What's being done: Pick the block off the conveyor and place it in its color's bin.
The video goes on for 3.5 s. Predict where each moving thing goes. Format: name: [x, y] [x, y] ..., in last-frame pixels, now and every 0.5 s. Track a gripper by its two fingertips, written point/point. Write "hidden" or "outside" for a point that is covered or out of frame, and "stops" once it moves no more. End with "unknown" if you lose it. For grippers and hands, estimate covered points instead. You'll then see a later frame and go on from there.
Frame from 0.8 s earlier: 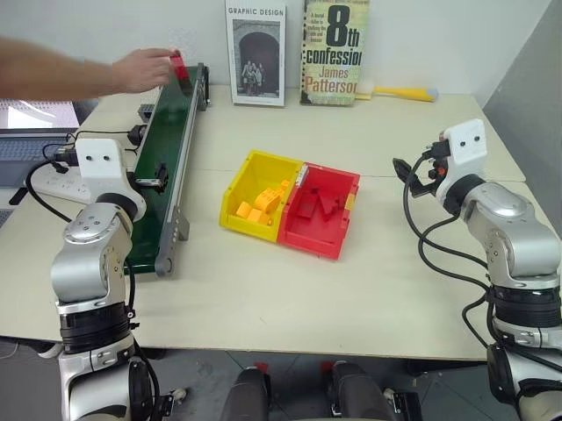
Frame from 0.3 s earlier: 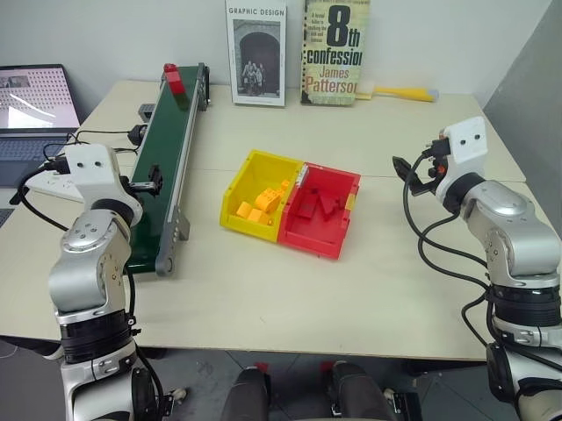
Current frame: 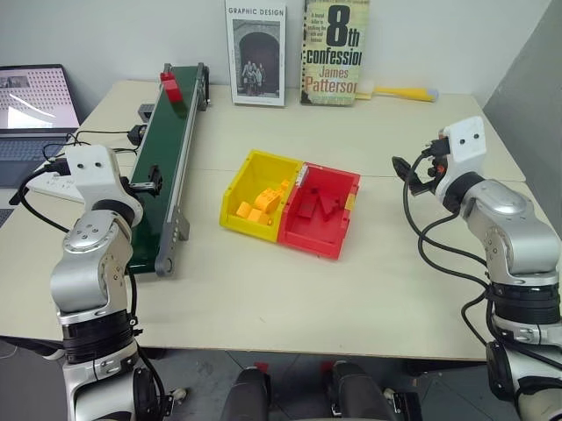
red block: [171, 88] [168, 105] [159, 125] [155, 144] [150, 163] [182, 175] [255, 204] [313, 227]
left gripper: [111, 168]/[155, 167] [125, 160]/[169, 159] [126, 159]/[168, 156] [131, 161]/[163, 158] [136, 163]/[158, 160] [174, 158]/[191, 162] [252, 159]/[266, 180] [314, 160]/[326, 195]
right gripper: [393, 157]/[442, 132] [339, 167]/[359, 131] [332, 172]/[347, 132] [332, 172]/[348, 132] [333, 173]/[349, 132] [344, 185]/[362, 146] [362, 206]/[385, 169] [377, 223]/[403, 187]

